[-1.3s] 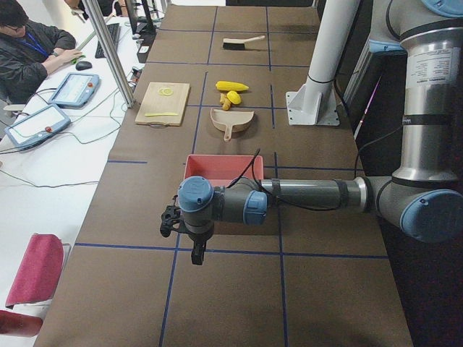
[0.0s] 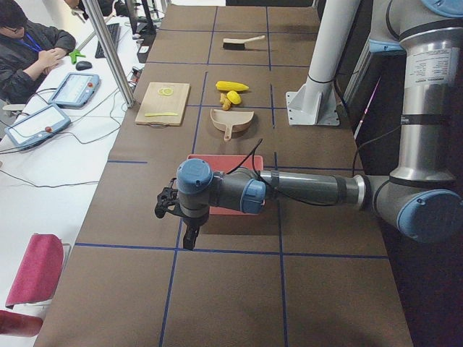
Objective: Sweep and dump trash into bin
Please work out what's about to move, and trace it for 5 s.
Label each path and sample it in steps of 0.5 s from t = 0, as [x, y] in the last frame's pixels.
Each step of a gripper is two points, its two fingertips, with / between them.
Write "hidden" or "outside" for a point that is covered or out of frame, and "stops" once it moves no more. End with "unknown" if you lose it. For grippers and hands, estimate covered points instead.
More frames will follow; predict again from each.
robot's left gripper: [192, 245]/[200, 220] [185, 214]/[197, 193] [190, 175]/[206, 158] [192, 150]/[210, 137] [203, 127]/[222, 118] [207, 119]/[227, 114] [210, 116]/[229, 116] [214, 114]/[233, 114] stops
robot's right gripper: [238, 1]/outside [237, 1]/outside [236, 1]/outside [234, 1]/outside [233, 3]/outside [228, 6]/[228, 1] [227, 8]/[228, 4] [227, 13]/[229, 9] [235, 23]/[238, 19] [247, 39]/[249, 32] [253, 44]/[255, 37]

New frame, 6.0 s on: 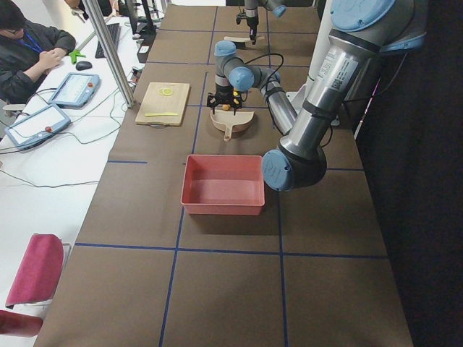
beige dustpan: [231, 121] [231, 121] [231, 121] [231, 121] [231, 121] [231, 121] [231, 121] [226, 121] [222, 120] [226, 119] [229, 117]
hand brush with black bristles: [240, 42] [237, 42] [234, 43] [231, 43] [229, 43] [227, 43] [224, 44] [228, 50] [232, 56] hidden hidden
robot's left gripper: [215, 114]/[234, 115] [216, 116]/[234, 116] [223, 120]/[241, 120] [224, 126]/[242, 126] [221, 130]/[239, 130] [221, 134]/[238, 133] [226, 138]/[233, 137] [221, 136]/[228, 136] [217, 135]/[223, 136] [221, 131]/[227, 131] [226, 129]/[232, 129]
robot's right gripper: [254, 43]/[255, 41] [254, 41]/[254, 39] [249, 44]/[250, 42] [246, 44]/[247, 43] [244, 45]/[244, 43] [242, 45]/[243, 43] [241, 47]/[242, 45] [247, 55]/[248, 52] [249, 57]/[250, 55] [251, 60]/[251, 58] [254, 64]/[255, 62]

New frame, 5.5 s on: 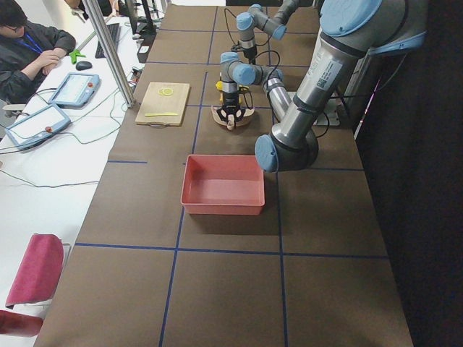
beige dustpan: [233, 116] [232, 112] [231, 109] [231, 106] [231, 102] [229, 99] [224, 96] [215, 95] [207, 101] [203, 118] [201, 143]
hand brush with black bristles: hidden hidden hidden hidden hidden hidden [218, 56] [213, 44] [209, 35] [207, 29] [208, 27]
yellow corn cob: [231, 86] [231, 90] [231, 93] [230, 96] [229, 97] [227, 93] [222, 89] [212, 87] [202, 92] [197, 108] [195, 131]
tan ginger root: [225, 102] [225, 102] [224, 103] [224, 103] [223, 102] [221, 100] [216, 97] [207, 96] [199, 102] [196, 119] [195, 143]
robot's left gripper: [229, 129]/[235, 129] [228, 127]/[234, 127] [226, 122]/[232, 122] [227, 119]/[233, 119] [226, 122]/[232, 122] [228, 122]/[234, 122] [225, 116]/[231, 115] [216, 117]/[223, 116] [211, 127]/[218, 126] [211, 147]/[218, 144] [221, 176]/[228, 172]
robot's right gripper: [255, 74]/[255, 71] [255, 83]/[255, 80] [256, 88]/[256, 85] [257, 91]/[257, 88] [254, 88]/[254, 86] [246, 76]/[247, 74] [236, 57]/[238, 55] [230, 47]/[232, 46] [225, 37]/[226, 36] [222, 32]/[224, 30] [224, 28]/[225, 26]

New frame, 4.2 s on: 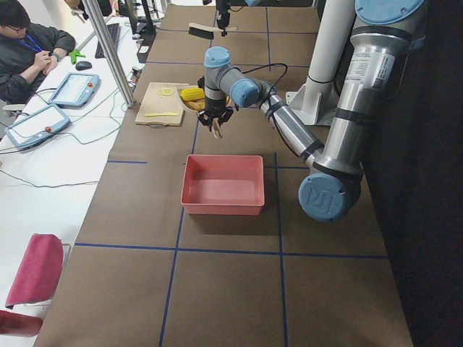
beige dustpan: [204, 103] [202, 128] [200, 152] [198, 177] [203, 182] [209, 184] [219, 181] [219, 177] [220, 172] [220, 168] [219, 164]
hand brush with black bristles: [207, 31] [208, 28] [209, 25] [210, 23] [213, 23] [218, 24] [224, 26] [228, 30] [232, 34] [235, 37] [236, 38]
yellow corn cob: [198, 94] [196, 117] [194, 140] [193, 162] [200, 168] [210, 172] [227, 171] hidden hidden hidden [227, 172]
yellow toy potato: hidden hidden hidden [214, 170] hidden hidden [239, 173] [244, 173] [249, 174] stops
tan ginger root: [196, 105] [195, 129] [195, 152] [194, 176] [199, 180] [203, 181] hidden hidden hidden [222, 190] [222, 190]
robot's left gripper: [211, 133]/[218, 131] [214, 160]/[221, 156] [224, 183]/[231, 179] [221, 201]/[229, 197] [219, 209]/[227, 207] [227, 203]/[236, 202] [228, 191]/[238, 191] [229, 182]/[239, 183] [225, 177]/[235, 178] [221, 172]/[231, 173] [220, 170]/[230, 171]
robot's right gripper: [223, 35]/[225, 33] [223, 30]/[224, 28] [225, 27]/[226, 25] [227, 25]/[228, 24] [230, 25]/[230, 23] [235, 26]/[236, 24] [240, 26]/[241, 24] [244, 31]/[244, 29] [249, 34]/[249, 32] [254, 33]/[254, 31] [253, 35]/[253, 32]

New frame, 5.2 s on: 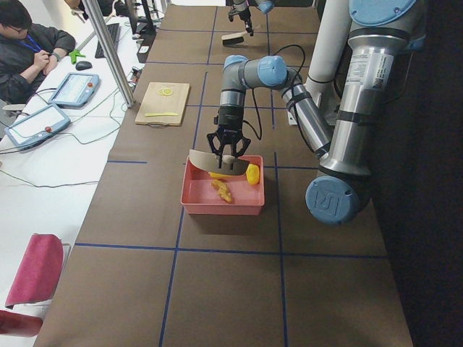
beige dustpan: [218, 163] [219, 163] [218, 156] [217, 146] [217, 134] [218, 120] [220, 109] [225, 112] [227, 114] [228, 117] [229, 119]
robot's left gripper: [220, 169]/[230, 170] [221, 169]/[230, 170] [221, 169]/[230, 170] [218, 159]/[227, 160] [216, 136]/[224, 137] [210, 126]/[218, 126] [214, 126]/[221, 126] [220, 130]/[227, 130] [222, 134]/[228, 134] stops
robot's right gripper: [252, 36]/[252, 33] [251, 38]/[251, 35] [251, 39]/[251, 34] [248, 38]/[248, 30] [238, 28]/[239, 21] [231, 21]/[233, 15] [229, 18]/[230, 12] stops

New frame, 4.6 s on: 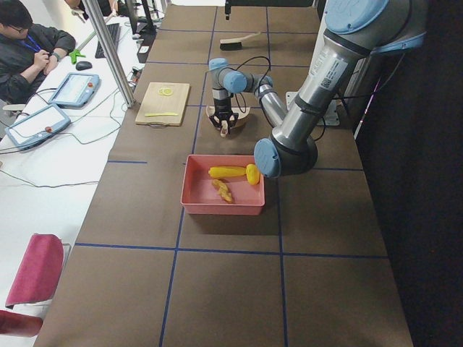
robot's left gripper: [223, 134]/[229, 134] [225, 136]/[231, 135] [224, 135]/[237, 134] [221, 130]/[238, 129] [212, 118]/[230, 116] [195, 130]/[215, 126] [180, 165]/[200, 157] [182, 206]/[195, 187] [188, 237]/[198, 215] [191, 246]/[199, 222] [190, 251]/[199, 226]
robot's right gripper: [228, 19]/[230, 12] [228, 19]/[230, 12] [228, 19]/[230, 13] [228, 19]/[230, 13] [228, 19]/[229, 12] [226, 18]/[228, 12] [224, 15]/[225, 9] [225, 8]/[224, 2] [232, 6]/[231, 1] [234, 2]/outside [234, 2]/outside

